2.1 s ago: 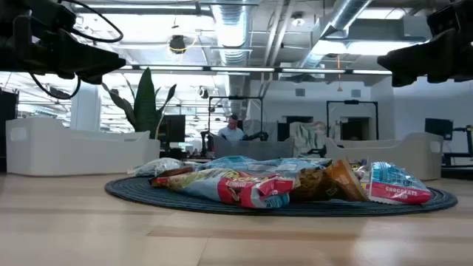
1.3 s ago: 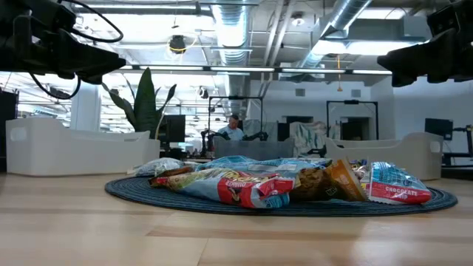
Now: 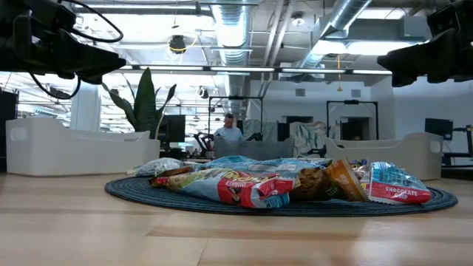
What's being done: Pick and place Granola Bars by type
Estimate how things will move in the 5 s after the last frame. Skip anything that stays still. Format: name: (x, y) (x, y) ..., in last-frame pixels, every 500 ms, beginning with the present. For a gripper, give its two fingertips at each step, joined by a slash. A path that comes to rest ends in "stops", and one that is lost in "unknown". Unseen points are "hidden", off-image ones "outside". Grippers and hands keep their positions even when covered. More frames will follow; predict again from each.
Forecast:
robot's left gripper: (124, 63)/(117, 58) (124, 63)/(117, 58) (124, 63)/(117, 56) (118, 20)/(110, 14) outside outside (191, 67)/(183, 65) (193, 73)/(186, 74) stops
robot's right gripper: (387, 57)/(379, 61) (387, 56)/(379, 59) (388, 38)/(379, 44) (387, 13)/(380, 20) outside outside (311, 106)/(312, 109) (322, 137)/(325, 136) (323, 144)/(327, 143) (326, 170)/(330, 165) (327, 171)/(328, 170)

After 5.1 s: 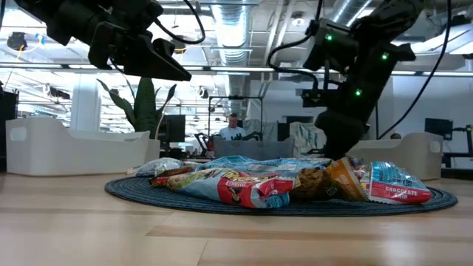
purple and silver granola bar: (338, 165) (296, 129) hidden hidden hidden hidden hidden hidden hidden hidden hidden
white granola bar: (161, 168) (161, 168) (161, 168) (161, 168) (163, 168) (174, 161) (162, 135) (122, 112) hidden hidden hidden
blue and red chocolate chip bar: (395, 183) (395, 183) (395, 183) (395, 183) (395, 183) (386, 183) (373, 183) stops
light blue granola bar: (292, 170) (292, 170) (292, 170) (292, 170) (292, 170) (287, 170) (279, 171) stops
red and blue Quaker Chewy bar: (225, 188) (225, 188) (225, 188) (225, 188) (225, 188) (220, 187) (211, 185) stops
brown and orange granola bar: (325, 183) (325, 183) (325, 183) (325, 183) (325, 183) (315, 182) (299, 181) stops
robot's left gripper: (191, 76)/(185, 77) (191, 77)/(185, 77) (189, 80)/(183, 81) (180, 96)/(173, 96) (172, 153)/(165, 156) (178, 173)/(174, 177) (173, 136)/(172, 137) (92, 114)/(91, 116) (86, 122)/(81, 133) (90, 124)/(81, 136) (91, 123)/(82, 136)
robot's right gripper: (324, 168)/(325, 168) (273, 115)/(273, 115) (261, 125)/(263, 124) (263, 124)/(268, 123) (278, 123)/(280, 119) (282, 113)/(283, 108) (288, 113)/(289, 110) (300, 119)/(300, 117) (367, 145)/(356, 141) (370, 175)/(361, 170) (367, 175)/(367, 174)

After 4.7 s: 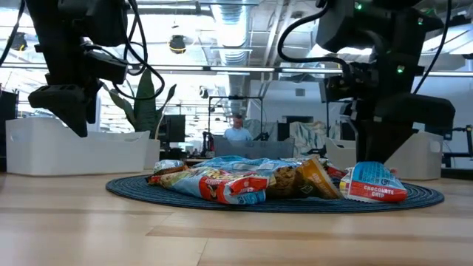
red and silver granola bar: (362, 174) (362, 172) (365, 145) hidden hidden hidden hidden hidden hidden hidden hidden
green and brown granola bar: (169, 171) (169, 171) (177, 171) (177, 171) (177, 171) (177, 171) (177, 171) (177, 171) (179, 167) (183, 162) (161, 126)
blue and red chocolate chip bar: (373, 183) (373, 183) (384, 183) (384, 183) (384, 183) (384, 183) (384, 183) (384, 183) (379, 182) (370, 182) (370, 182)
light blue granola bar: (279, 171) (279, 171) (290, 171) (290, 171) (290, 171) (290, 171) (290, 171) (290, 171) (288, 171) stops
blue granola bar: (227, 165) (227, 165) (235, 166) stops
red and blue Quaker Chewy bar: (211, 185) (211, 185) (224, 185) (224, 185) (224, 185) (224, 185) (224, 185) (224, 185) (221, 185) (215, 183) (215, 183)
brown and orange granola bar: (299, 181) (299, 181) (313, 181) (313, 181) (313, 181) (313, 181) (313, 181) (313, 181) (306, 180) (295, 180) (295, 180)
robot's left gripper: (90, 124)/(81, 136) (90, 123)/(81, 136) (107, 111)/(101, 123) (125, 107)/(121, 118) (134, 105)/(129, 116) (165, 101)/(154, 107) (178, 115)/(146, 120) (191, 156)/(162, 170) (189, 170)/(162, 180) (180, 172)/(172, 176) (185, 144)/(181, 147)
robot's right gripper: (368, 175)/(362, 172) (369, 174)/(368, 174) (369, 143)/(369, 143) (385, 108)/(385, 108) (385, 128)/(387, 124) (358, 121)/(364, 106) (335, 112)/(334, 99) (331, 109)/(330, 99) (329, 107)/(329, 98) stops

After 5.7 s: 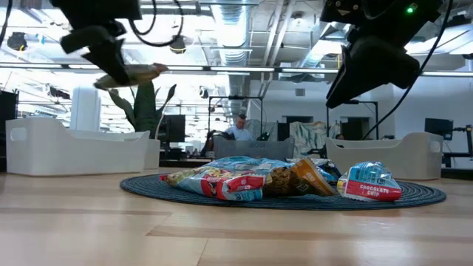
blue and red chocolate chip bar: (370, 182) (370, 182) (370, 182) (370, 182) (370, 182) (371, 166) (371, 138) (372, 109) (379, 110) (392, 130) hidden
robot's left gripper: (127, 84)/(126, 85) (85, 104)/(83, 107) (86, 101)/(82, 112) (96, 100)/(91, 111) (98, 101)/(93, 111) (98, 101)/(93, 111) (98, 101)/(93, 111) (98, 101)/(94, 111) (108, 101)/(105, 110) (110, 101)/(106, 110) (126, 99)/(121, 107)
robot's right gripper: (329, 107)/(328, 100) (324, 109)/(324, 103) (332, 120)/(328, 117) (362, 120)/(346, 123) (376, 159)/(358, 159) (380, 170)/(365, 171) (366, 171)/(365, 171) (356, 118)/(356, 118) (373, 105)/(373, 105) (388, 131)/(388, 130) (368, 131)/(374, 118)

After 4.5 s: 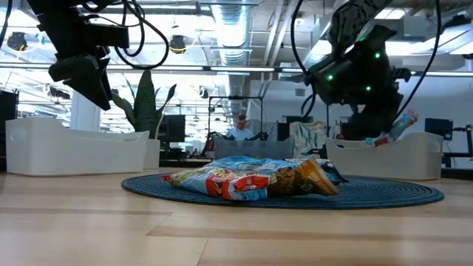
dark blue and yellow granola bar: (317, 171) (317, 171) (317, 171) (317, 171) (317, 171) (317, 171) (317, 171) (308, 159) (292, 139) (276, 123) (259, 120)
robot's left gripper: (110, 101)/(106, 110) (126, 99)/(121, 107) (186, 98)/(165, 100) (196, 140)/(163, 147) (179, 160)/(153, 167) (183, 157)/(161, 167) (182, 158)/(162, 167) (180, 159)/(159, 169) stops
robot's right gripper: (388, 131)/(388, 130) (368, 131)/(374, 118) (330, 118)/(331, 103) (300, 114)/(295, 103) (299, 140)/(282, 137) (304, 155)/(297, 145) (303, 156)/(309, 149) (312, 168)/(319, 162) (310, 164)/(310, 163) (262, 109)/(262, 109) (255, 117)/(256, 117)

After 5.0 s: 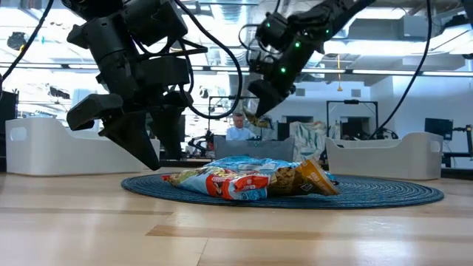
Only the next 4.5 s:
light blue granola bar: (287, 172) (287, 172) (287, 172) (287, 172) (287, 172) (287, 172) (287, 172) (279, 171) (265, 170) (251, 168)
blue granola bar: (238, 166) (238, 166) (238, 166) (238, 166) (238, 166) (238, 166) (238, 166) (231, 165) (219, 165) (207, 165)
robot's left gripper: (179, 159)/(158, 169) (194, 149)/(176, 162) (217, 132)/(198, 141) (206, 142)/(185, 149) (193, 152)/(169, 159) (181, 160)/(156, 166) (176, 163)/(151, 169) (178, 161)/(156, 169) (175, 154)/(158, 163) (174, 128)/(161, 133)
robot's right gripper: (255, 117)/(256, 117) (255, 122)/(261, 118) (287, 126)/(285, 123) (312, 141)/(303, 134) (305, 158)/(294, 155) (312, 162)/(303, 160) (310, 181)/(304, 180) (299, 174)/(298, 173) (244, 124)/(244, 124) (223, 131)/(221, 126)

